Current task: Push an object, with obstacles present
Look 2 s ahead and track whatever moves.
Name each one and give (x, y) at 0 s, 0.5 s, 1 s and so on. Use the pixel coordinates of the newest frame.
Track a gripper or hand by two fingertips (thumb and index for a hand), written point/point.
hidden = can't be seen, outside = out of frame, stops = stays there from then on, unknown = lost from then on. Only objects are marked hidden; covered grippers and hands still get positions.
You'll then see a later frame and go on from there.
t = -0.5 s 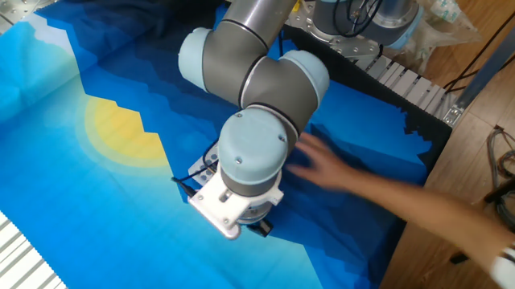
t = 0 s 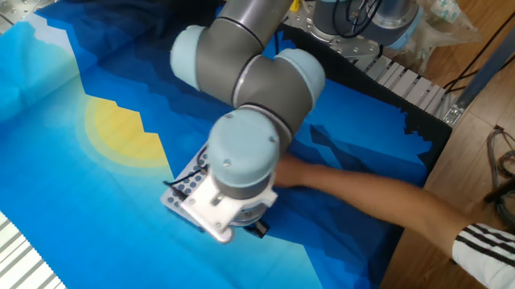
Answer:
human hand: (253, 185)/(245, 164) (309, 225)/(301, 206) outside outside (319, 230)/(307, 222)
gripper: (242, 219)/(241, 219) (222, 224)/(221, 224) (205, 219)/(204, 219) (166, 195)/(165, 195) (141, 182)/(141, 182)

